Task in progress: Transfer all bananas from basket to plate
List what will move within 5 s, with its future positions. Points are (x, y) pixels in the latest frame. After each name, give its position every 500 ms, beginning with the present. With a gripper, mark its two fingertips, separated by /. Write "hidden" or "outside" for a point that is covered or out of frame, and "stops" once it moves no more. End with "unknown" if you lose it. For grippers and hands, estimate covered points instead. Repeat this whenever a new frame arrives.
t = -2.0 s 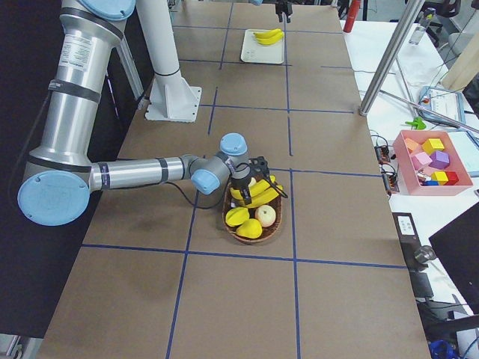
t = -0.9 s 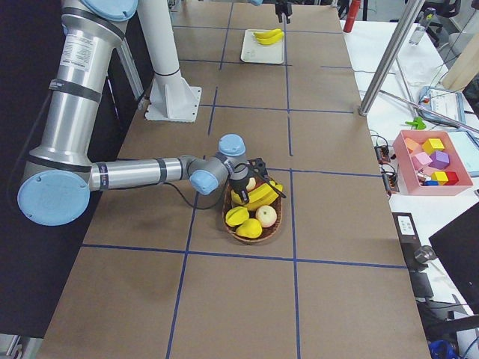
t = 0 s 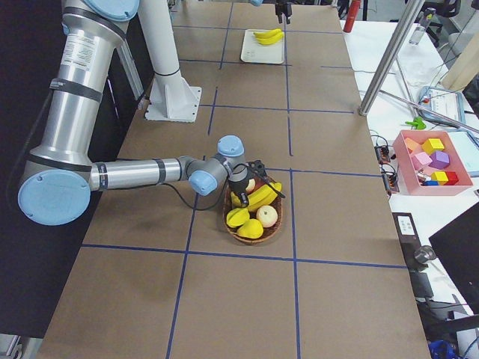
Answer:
yellow banana: (254, 195) (255, 195) (255, 195) (255, 193) (255, 185) (256, 175) (258, 159) (259, 148) (260, 139) (264, 126) (270, 109)
robot's right gripper: (242, 198)/(245, 206) (243, 198)/(246, 207) (244, 199)/(247, 207) (244, 196)/(247, 203) (246, 188)/(248, 196) (247, 175)/(249, 182) (258, 156)/(261, 162) (261, 145)/(264, 151) (260, 138)/(263, 144) (266, 121)/(269, 127) (274, 101)/(276, 107)

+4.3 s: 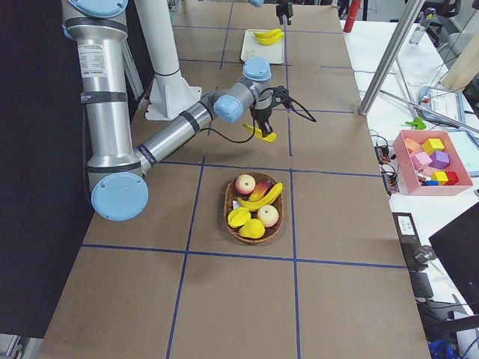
yellow banana: (260, 134) (267, 117) (273, 100) (280, 84) (279, 72) (277, 65) (276, 63) (275, 61) (275, 60) (275, 59) hidden
robot's left gripper: (281, 24)/(288, 25) (284, 25)/(292, 25) (287, 30)/(297, 29) (286, 40)/(299, 38) (281, 55)/(296, 53) (278, 63)/(293, 62) (278, 66)/(293, 64) (278, 68)/(292, 67) (283, 68)/(290, 67) (284, 67)/(290, 66) (288, 56)/(295, 55)
robot's right gripper: (262, 130)/(265, 136) (271, 110)/(274, 116) (277, 93)/(279, 99) (279, 79)/(281, 85) (278, 66)/(279, 72) (276, 61)/(277, 66) (275, 58)/(276, 63) (275, 58)/(276, 63) (273, 53)/(276, 65) (273, 47)/(277, 64) (278, 72)/(282, 88)

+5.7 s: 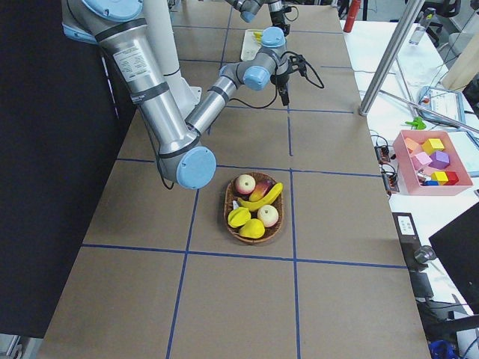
robot's left gripper: (279, 43)/(284, 42) (273, 43)/(278, 43) (271, 34)/(280, 34) (280, 25)/(290, 24) stops
robot's right gripper: (281, 89)/(286, 104) (281, 88)/(285, 104) (280, 93)/(284, 109) (267, 125)/(274, 141) (278, 149)/(292, 162) (284, 169)/(299, 181) (276, 182)/(290, 194) (273, 184)/(285, 195) (272, 191)/(283, 200) (272, 192)/(281, 201) (274, 192)/(279, 197)

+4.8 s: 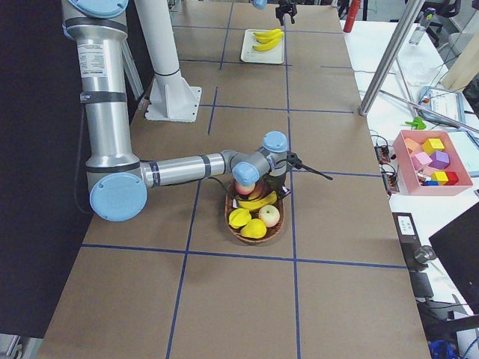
yellow banana: (259, 202) (256, 190) (252, 178) (258, 153) (267, 125) (276, 97) (275, 81) (274, 67) (273, 61) stops
robot's left gripper: (282, 25)/(292, 23) (282, 25)/(292, 23) (282, 25)/(292, 24) (283, 25)/(293, 23) (287, 23)/(296, 19) (285, 29)/(291, 24) (275, 44)/(279, 39) (273, 46)/(276, 41) (265, 49)/(265, 45) (259, 55)/(257, 50) (255, 58)/(254, 56)
robot's right gripper: (273, 193)/(280, 199) (273, 190)/(279, 194) (268, 175)/(273, 180) (278, 145)/(283, 150) (283, 115)/(285, 121) (284, 95)/(285, 101) (281, 74)/(282, 80) (280, 61)/(279, 67) stops

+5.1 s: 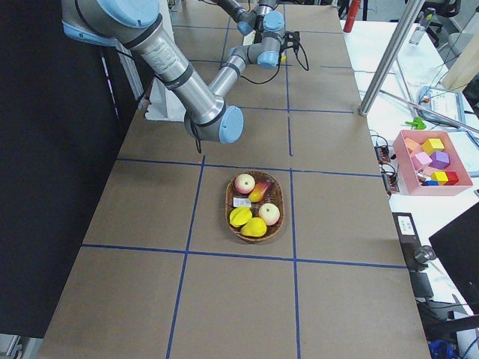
yellow banana: (273, 58) (274, 59) (274, 59) (274, 56) (273, 51) (273, 47) (274, 42) (276, 38) (279, 33) (279, 38) (280, 46)
robot's left gripper: (255, 59)/(254, 57) (255, 59)/(254, 58) (255, 59)/(255, 57) (256, 59)/(255, 57) (257, 58)/(256, 56) (266, 54)/(268, 52) (278, 48)/(283, 46) (282, 43)/(288, 40) (278, 39)/(284, 35) (279, 41)/(283, 37) (270, 52)/(275, 47)
robot's right gripper: (279, 57)/(279, 63) (279, 57)/(279, 63) (278, 56)/(278, 64) (277, 50)/(278, 67) (282, 50)/(282, 67) (289, 71)/(290, 88) (296, 97)/(298, 114) (297, 104)/(300, 122) (292, 107)/(294, 125) stops

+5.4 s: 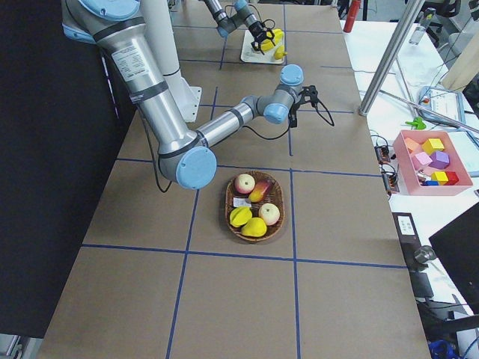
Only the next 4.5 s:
robot's left gripper: (265, 54)/(274, 47) (261, 51)/(272, 43) (265, 40)/(274, 34) (270, 32)/(275, 30) (272, 28)/(273, 31) (274, 18)/(272, 24) (273, 10)/(270, 16) (269, 1)/(267, 6) outside outside
robot's right gripper: (290, 108)/(293, 125) (290, 108)/(293, 125) (295, 117)/(298, 134) (297, 127)/(302, 145) (298, 131)/(303, 148) (299, 133)/(305, 151) (300, 135)/(306, 153) (303, 151)/(312, 170) (292, 193)/(303, 215) (275, 221)/(283, 247)

